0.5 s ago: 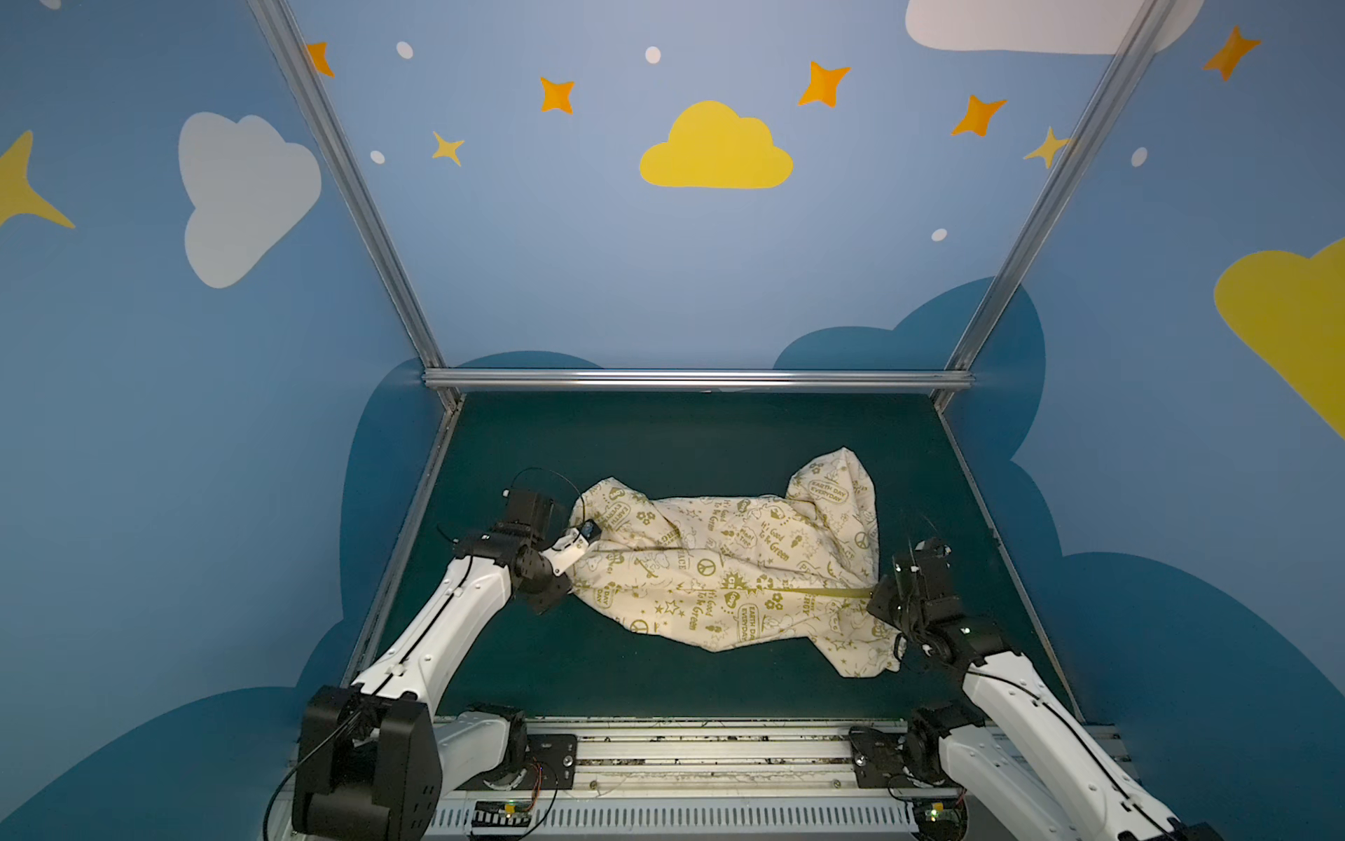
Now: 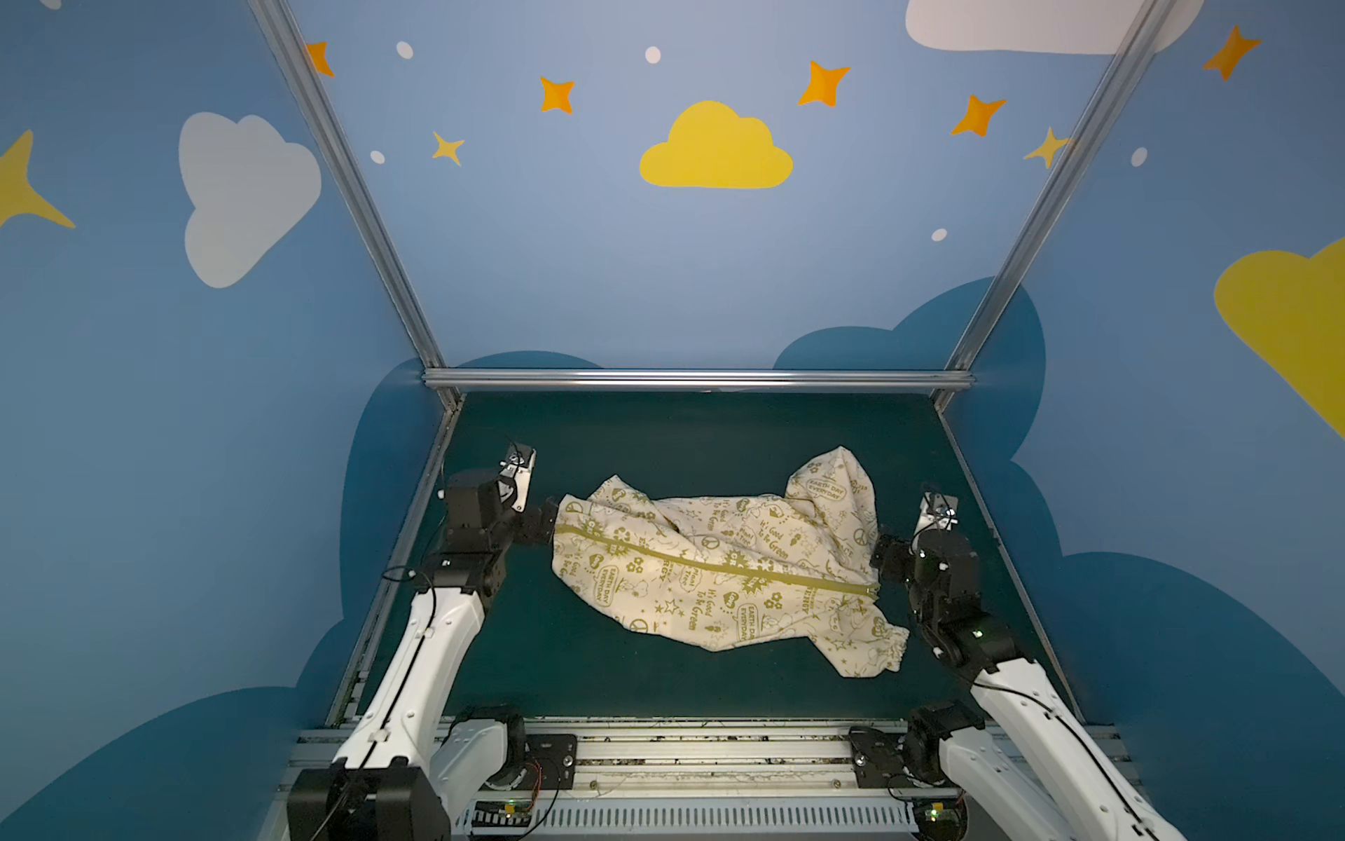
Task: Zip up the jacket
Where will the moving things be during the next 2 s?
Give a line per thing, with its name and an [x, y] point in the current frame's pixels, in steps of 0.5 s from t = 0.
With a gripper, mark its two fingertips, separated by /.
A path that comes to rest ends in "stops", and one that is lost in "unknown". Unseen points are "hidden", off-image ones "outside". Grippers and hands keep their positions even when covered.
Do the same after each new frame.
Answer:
right gripper: [872, 563]/[876, 547] [866, 563]/[870, 549] [848, 550]/[852, 533] [848, 535]/[850, 516] [849, 530]/[851, 511]

